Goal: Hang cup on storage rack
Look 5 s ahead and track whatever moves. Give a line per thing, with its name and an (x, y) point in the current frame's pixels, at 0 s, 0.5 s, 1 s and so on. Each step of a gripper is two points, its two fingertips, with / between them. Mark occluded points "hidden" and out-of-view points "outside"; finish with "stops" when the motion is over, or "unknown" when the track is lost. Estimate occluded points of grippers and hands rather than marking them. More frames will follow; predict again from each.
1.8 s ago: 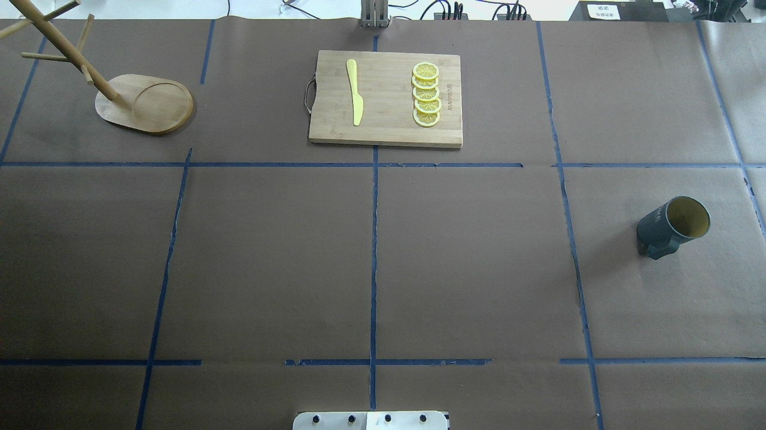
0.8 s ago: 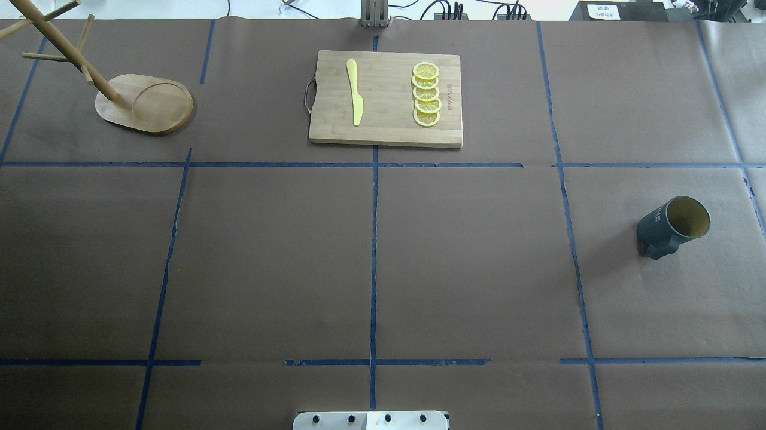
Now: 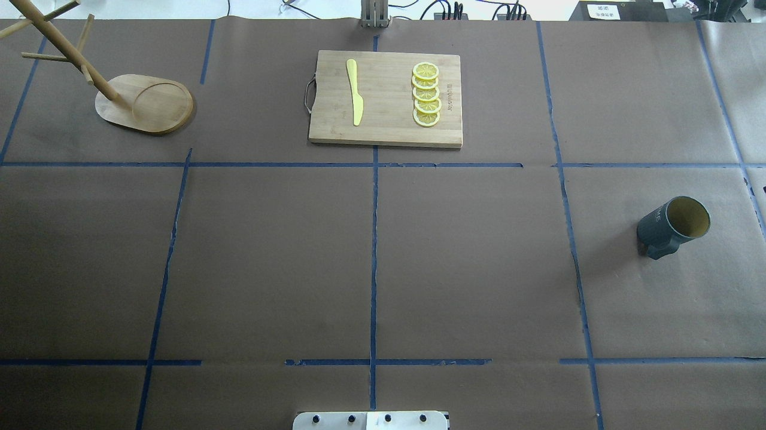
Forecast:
dark teal mug: (673, 227) (673, 227) (673, 227) (673, 227) (669, 226) (616, 212) (500, 210) (430, 218) (379, 226) stops
robot's right gripper: (765, 194)/outside (714, 195)/(754, 196) (690, 208)/(729, 206) (690, 219)/(723, 216) (694, 221)/(697, 221) (637, 209)/(639, 209) (517, 208)/(520, 208) (423, 214)/(426, 214) (402, 226)/(404, 227) (400, 230)/(403, 231) (386, 214)/(418, 221)

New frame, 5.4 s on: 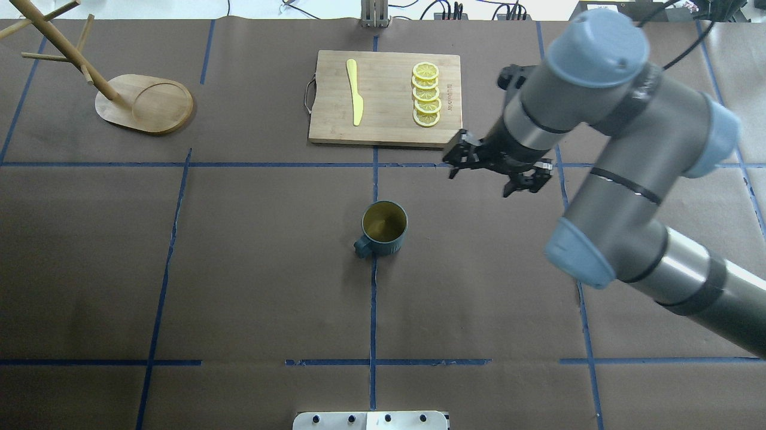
robot's left gripper: outside (49, 182)/(79, 203) (193, 190)/(221, 215) (284, 229)/(313, 254) (319, 251)/(353, 279) (330, 241)/(364, 267) (332, 239)/(365, 264) (340, 242)/(370, 268) (345, 241)/(372, 266) (350, 240)/(372, 261) (354, 245)/(370, 261)
robot's right gripper: (452, 176)/(501, 192) (594, 166)/(645, 178) (721, 172)/outside outside outside outside stops

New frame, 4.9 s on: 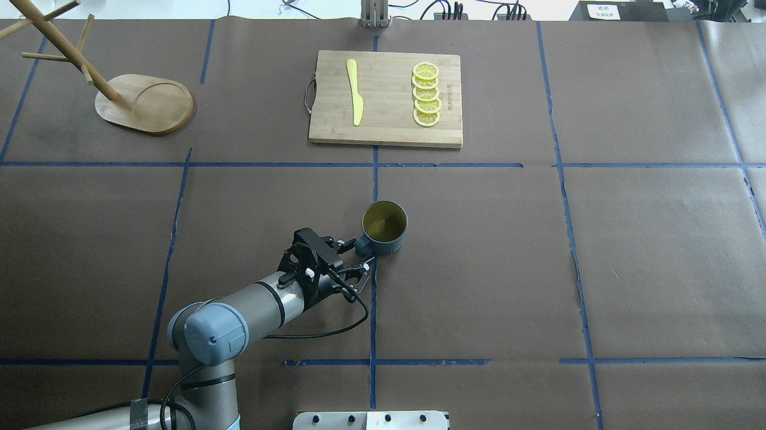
dark teal mug: (383, 228) (383, 227) (382, 219) (376, 179) (342, 142) (277, 106) (207, 70) (151, 38) (129, 15) (113, 7) (104, 9)
robot's left gripper: (353, 244)/(371, 262) (358, 247)/(369, 258) (360, 243)/(368, 250) (357, 207)/(365, 213) (332, 171)/(340, 173) (278, 154)/(284, 152) (212, 102)/(214, 96) (148, 59)/(147, 48) (127, 21)/(122, 8) (111, 7)/outside (102, 11)/outside

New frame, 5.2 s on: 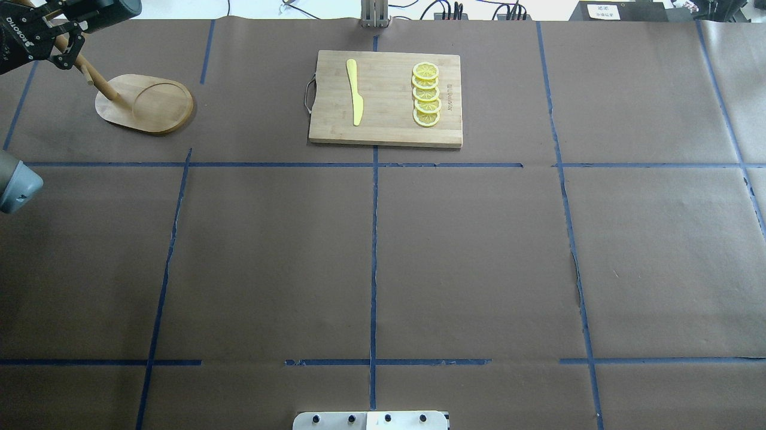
dark teal mug: (102, 10) (94, 12) (85, 15) (78, 19) stops
robot's left gripper: (98, 12)/outside (85, 17)/(75, 5) (77, 19)/(67, 7) (70, 26)/(61, 15) (74, 35)/(56, 13) (76, 54)/(36, 3) (58, 79)/(26, 31) (28, 101)/(19, 69) (9, 107)/(28, 94) outside/(22, 111) outside

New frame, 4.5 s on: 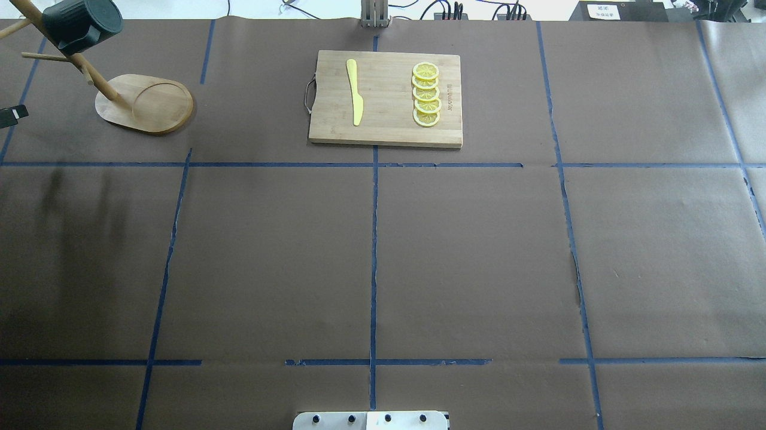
robot's left gripper: outside/(24, 111) outside outside outside outside outside outside outside outside outside outside

